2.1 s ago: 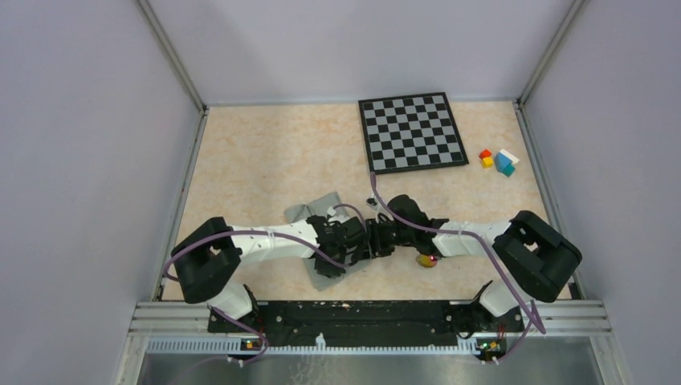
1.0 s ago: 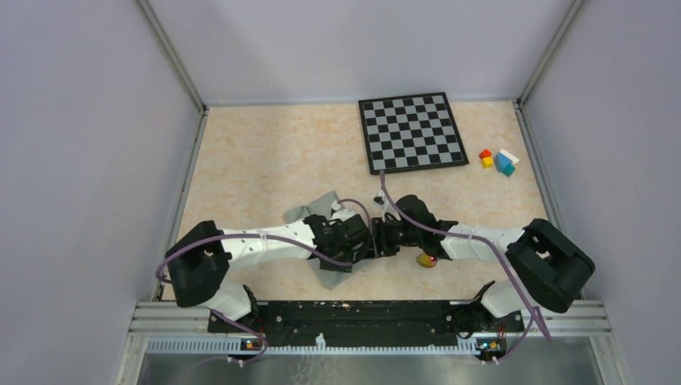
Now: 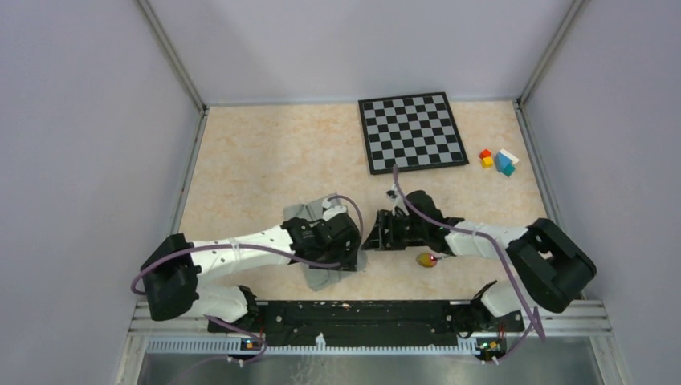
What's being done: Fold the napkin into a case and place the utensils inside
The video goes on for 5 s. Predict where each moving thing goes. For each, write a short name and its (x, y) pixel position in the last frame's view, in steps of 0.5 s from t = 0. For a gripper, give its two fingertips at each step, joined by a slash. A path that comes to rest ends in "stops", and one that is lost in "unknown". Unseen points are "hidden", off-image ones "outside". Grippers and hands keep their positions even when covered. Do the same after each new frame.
grey cloth napkin: (326, 241) (323, 241) (323, 241) (322, 241) (321, 240) (322, 240) (323, 239) (328, 234) (330, 227) (323, 230) (322, 231)
robot's left gripper: (329, 266)/(354, 267) (344, 267)/(368, 266) (352, 260)/(362, 260) (347, 260)/(347, 260) (346, 258)/(346, 258) (348, 257)/(348, 257) (342, 232)/(358, 229) (303, 219)/(303, 219) (308, 223)/(308, 223) (310, 221)/(310, 221) (298, 220)/(302, 216)
robot's right gripper: (363, 246)/(375, 247) (388, 247)/(401, 249) (388, 248)/(400, 250) (370, 240)/(382, 245) (340, 234)/(350, 238) (339, 226)/(342, 227) (340, 221)/(340, 221) (343, 218)/(343, 218) (334, 209)/(335, 209) (309, 226)/(309, 226) (311, 229)/(311, 229)

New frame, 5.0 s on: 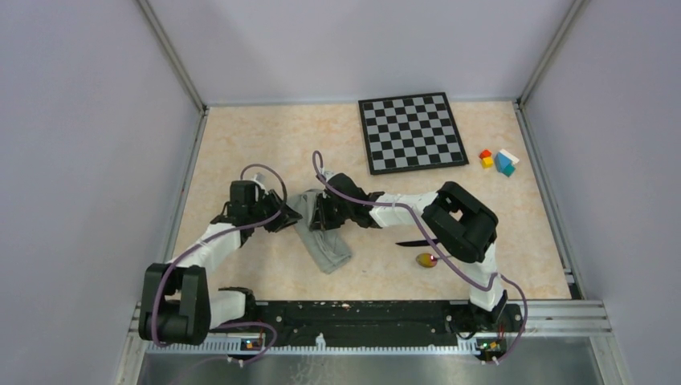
robot's right gripper: (311, 229)/(311, 229) (309, 228)/(309, 228) (307, 231)/(307, 230) (306, 230)/(306, 230) (302, 232)/(311, 229) (321, 210)/(336, 207) (318, 206)/(322, 205) (308, 208)/(308, 208) (304, 209)/(306, 208) (301, 215)/(306, 212) (301, 216)/(307, 212)

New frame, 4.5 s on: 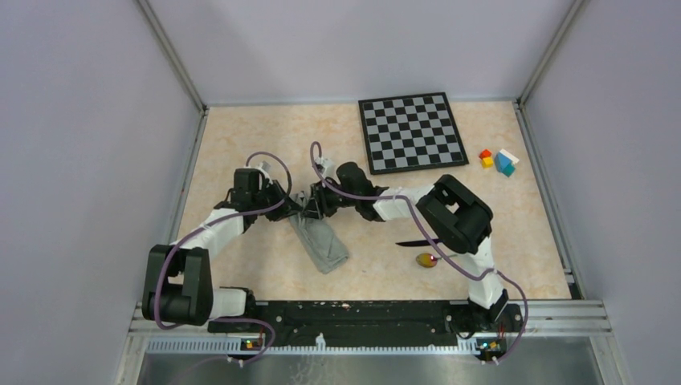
robot's left gripper: (299, 209)/(301, 208) (300, 209)/(301, 208) (298, 208)/(300, 207) (284, 206)/(294, 200) (274, 206)/(284, 200) (272, 206)/(283, 199) (271, 213)/(285, 204) (274, 211)/(285, 205) (292, 201)/(298, 200) stops

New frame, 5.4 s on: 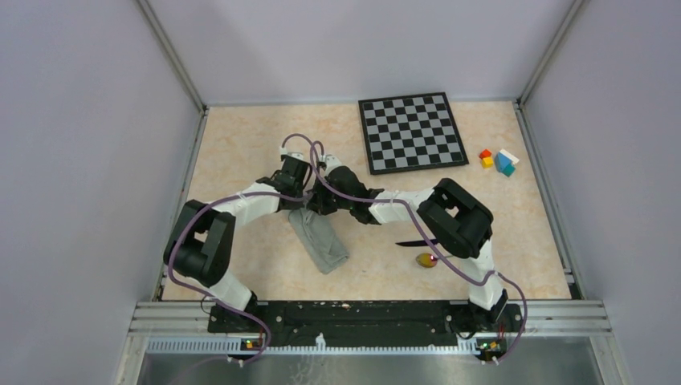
robot's right gripper: (308, 207)/(308, 206) (296, 208)/(296, 208) (296, 221)/(300, 219) (297, 213)/(307, 207) (292, 208)/(295, 206) (288, 218)/(289, 217) (295, 215)/(302, 213) (294, 206)/(302, 203) (291, 209)/(297, 207) (295, 211)/(295, 211) (289, 216)/(289, 216)

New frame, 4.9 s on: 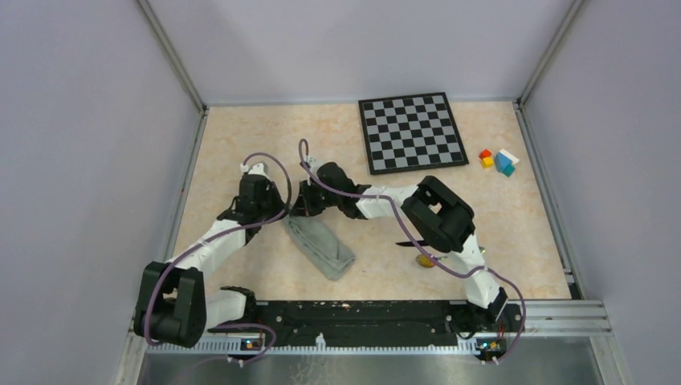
robot's left gripper: (288, 208)/(288, 208) (282, 213)/(288, 210) (265, 225)/(272, 217) (280, 224)/(282, 221) (275, 229)/(281, 223) (278, 230)/(282, 226) (281, 225)/(284, 221) (277, 229)/(283, 223) (283, 219)/(283, 219) (287, 219)/(288, 218) (279, 223)/(284, 219)

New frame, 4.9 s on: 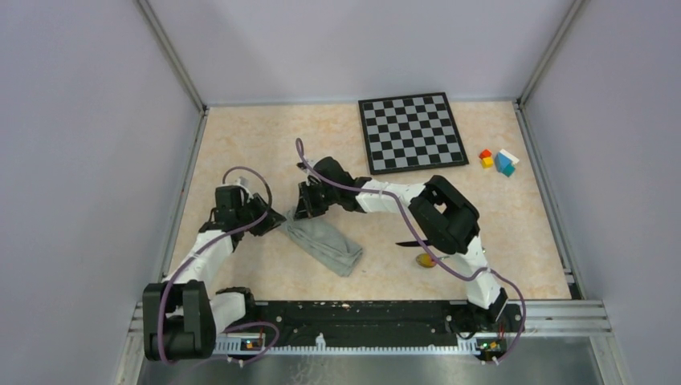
robot's left gripper: (280, 222)/(284, 218) (279, 229)/(281, 228) (283, 236)/(284, 235) (283, 235)/(284, 233) (278, 238)/(282, 234) (282, 235)/(284, 232) (284, 231)/(286, 228) (281, 233)/(285, 228) (282, 219)/(283, 218) (290, 220)/(291, 219) (295, 218)/(295, 218)
robot's right gripper: (294, 219)/(295, 219) (293, 221)/(293, 221) (291, 227)/(291, 227) (287, 231)/(287, 231) (288, 228)/(291, 228) (290, 217)/(291, 216) (287, 222)/(287, 222) (286, 224)/(286, 224) (290, 222)/(291, 221) (309, 236)/(310, 236) (312, 240)/(322, 231)

